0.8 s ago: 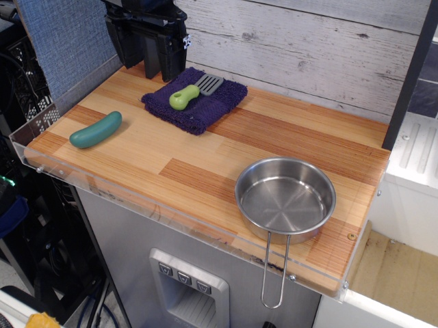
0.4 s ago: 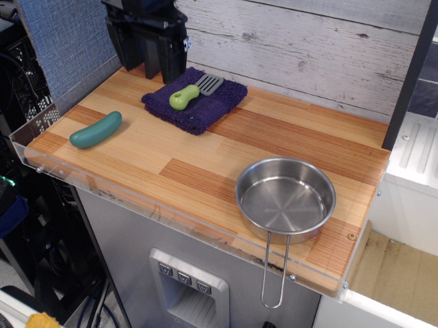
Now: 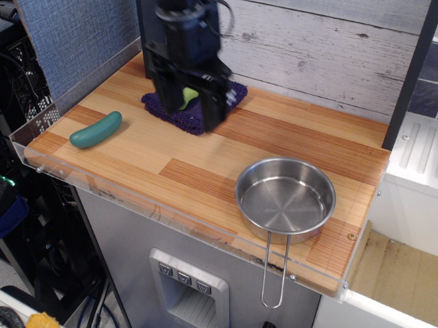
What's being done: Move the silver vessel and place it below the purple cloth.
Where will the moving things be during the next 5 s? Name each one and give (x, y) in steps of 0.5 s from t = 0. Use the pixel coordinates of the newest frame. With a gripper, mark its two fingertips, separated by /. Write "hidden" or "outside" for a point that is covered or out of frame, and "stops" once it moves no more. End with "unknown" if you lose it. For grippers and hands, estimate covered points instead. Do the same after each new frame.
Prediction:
silver pan with wire handle: (285, 203) (285, 203) (285, 203) (285, 203) (287, 209) (293, 210) (266, 183) (194, 156) (163, 141) (157, 144) (163, 154)
black robot gripper: (170, 113)/(209, 131) (212, 150)/(251, 173) (219, 165)/(258, 188) (224, 182)/(256, 202) (234, 192)/(253, 205) (243, 193)/(251, 201) (216, 173)/(224, 181) (147, 155)/(156, 161) (119, 141)/(129, 147) (113, 146)/(124, 150) (113, 137)/(135, 143)

